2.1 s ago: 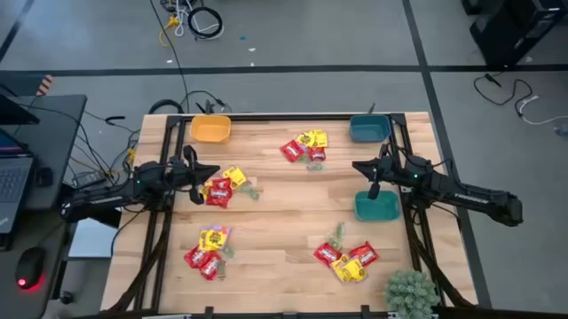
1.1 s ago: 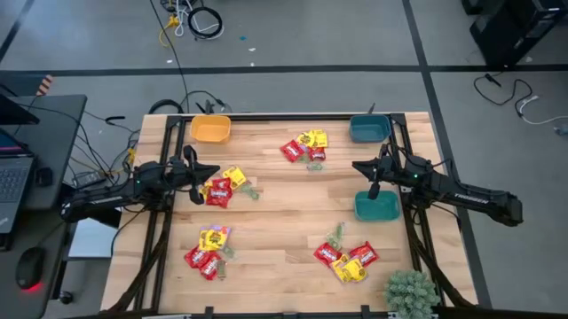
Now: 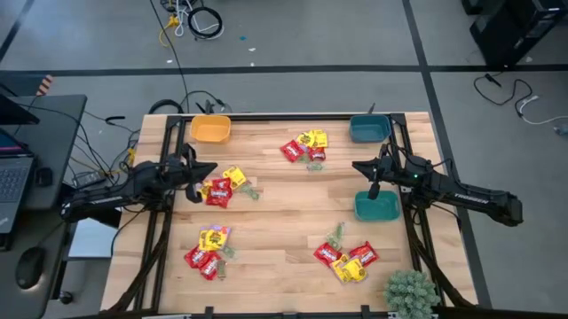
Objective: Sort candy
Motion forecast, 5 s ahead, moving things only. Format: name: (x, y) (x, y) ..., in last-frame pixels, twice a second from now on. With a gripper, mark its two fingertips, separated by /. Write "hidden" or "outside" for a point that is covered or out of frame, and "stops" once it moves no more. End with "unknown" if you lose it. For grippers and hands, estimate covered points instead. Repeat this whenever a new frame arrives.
robot's left gripper: (217, 165)/(217, 165) (224, 176)/(224, 176) (231, 179)/(232, 180) (227, 186)/(230, 192) (225, 193)/(227, 196) (229, 188)/(229, 188) (224, 192)/(226, 197) (214, 194)/(217, 201) (214, 196)/(217, 201) (226, 191)/(226, 191) (233, 148)/(233, 149)

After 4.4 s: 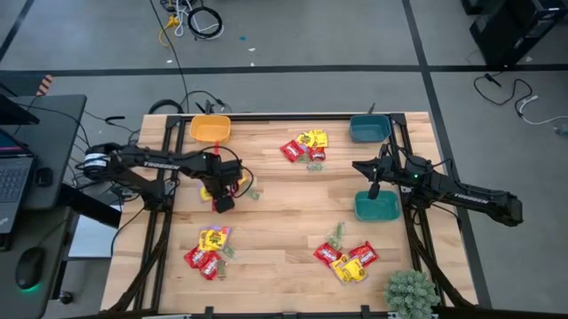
red Skittles packet: (221, 198) hidden (218, 117) (216, 124) hidden hidden hidden (217, 134) stops
robot's left gripper: (224, 194)/(224, 194) (233, 159)/(233, 159) (220, 117)/(220, 117) (213, 116)/(213, 116) (212, 124)/(214, 125) (214, 128)/(216, 130) (232, 158)/(232, 158) (226, 182)/(229, 188) (222, 186)/(226, 194) (226, 180)/(226, 180) (227, 182)/(229, 189)

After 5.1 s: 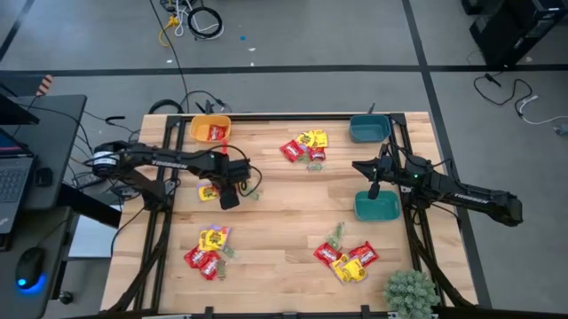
red Skittles packet: (225, 186) (225, 186) (220, 168) (211, 142) (207, 132) (207, 133) (209, 133) hidden (209, 133) stops
robot's left gripper: (230, 183)/(232, 191) (230, 186)/(231, 191) (228, 176)/(228, 176) (216, 134)/(216, 134) (213, 131)/(213, 131) (208, 128)/(211, 130) (217, 119)/(221, 123) (244, 123)/(244, 123) (245, 143)/(245, 143) stops
robot's right gripper: (352, 164)/(352, 163) (352, 164)/(352, 163) (352, 164)/(352, 163) (352, 164)/(352, 163) (352, 164)/(352, 163) (352, 164)/(352, 163) (352, 164)/(352, 163) (352, 164)/(352, 163) (357, 152)/(357, 151) (336, 147)/(337, 145) (300, 150)/(303, 144)

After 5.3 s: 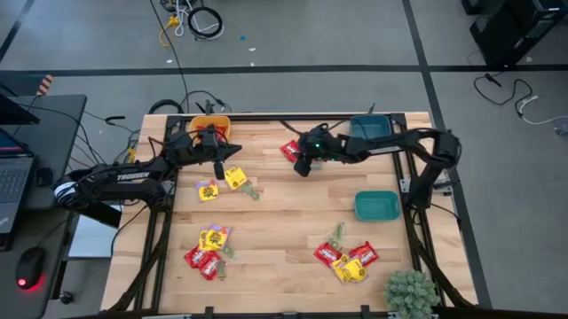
red Skittles packet: (292, 151) (291, 150) (287, 150) (280, 157) (279, 156) (277, 158) (270, 167) (271, 167) (266, 170) (265, 170) (252, 159)
robot's left gripper: (242, 147)/(242, 147) (242, 149)/(242, 149) (243, 149)/(243, 149) (249, 158)/(250, 165) (249, 156)/(250, 165) (249, 156)/(250, 165) (252, 167)/(252, 176) (259, 167)/(259, 176) (260, 165)/(260, 173) (259, 169)/(259, 175) (251, 159)/(251, 159)
robot's right gripper: (292, 154)/(297, 146) (287, 159)/(291, 152) (286, 156)/(286, 155) (276, 165)/(276, 164) (284, 170)/(286, 163) (283, 164)/(283, 164) (274, 167)/(274, 167) (273, 167)/(273, 167) (271, 170)/(271, 170) (270, 171)/(270, 171) (271, 165)/(272, 163)

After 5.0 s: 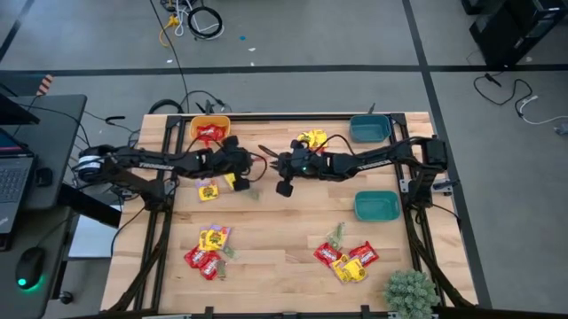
red Skittles packet: (252, 159) (223, 141) (218, 135) (219, 133) (218, 132) (216, 131) (215, 131) hidden hidden hidden hidden
red Skittles packet: (316, 152) hidden hidden hidden hidden hidden hidden hidden hidden (315, 153) (303, 156)
robot's left gripper: (251, 159)/(251, 159) (212, 134)/(212, 134) (205, 132)/(209, 135) (208, 129)/(215, 134) (210, 127)/(216, 132) (214, 132)/(215, 132) (217, 130)/(217, 130) (215, 128)/(215, 128) (233, 123)/(233, 123) (243, 130)/(243, 130) (249, 134)/(249, 134)
robot's right gripper: (271, 165)/(272, 163) (275, 158)/(278, 151) (276, 158)/(279, 152) (279, 159)/(283, 151) (280, 159)/(284, 151) (281, 162)/(281, 161) (281, 160)/(282, 160) (285, 158)/(285, 158) (307, 153)/(310, 146) (315, 157)/(318, 153) (312, 154)/(313, 154)

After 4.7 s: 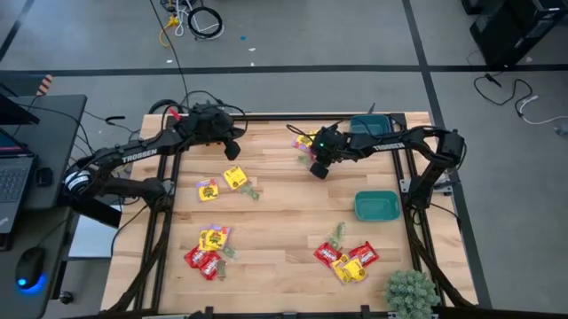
red Skittles packet: (315, 153) (295, 158) (281, 164) (276, 170) (272, 169) (247, 145) (223, 128) (217, 127) stops
robot's left gripper: (244, 131)/(244, 131) (254, 144)/(254, 145) (264, 159)/(263, 168) (269, 162)/(269, 171) (269, 168)/(269, 168) (246, 142)/(246, 142) (203, 128)/(203, 128) (207, 128)/(207, 128) (204, 124)/(209, 127) (210, 128)/(211, 128) (212, 129)/(212, 129)
robot's right gripper: (316, 157)/(318, 154) (301, 156)/(301, 156) (282, 166)/(282, 166) (278, 171)/(278, 171) (277, 172)/(277, 171) (290, 148)/(294, 141) (292, 148)/(296, 140) (292, 148)/(296, 140) (292, 148)/(296, 140) (292, 147)/(293, 145) (293, 147)/(293, 147)

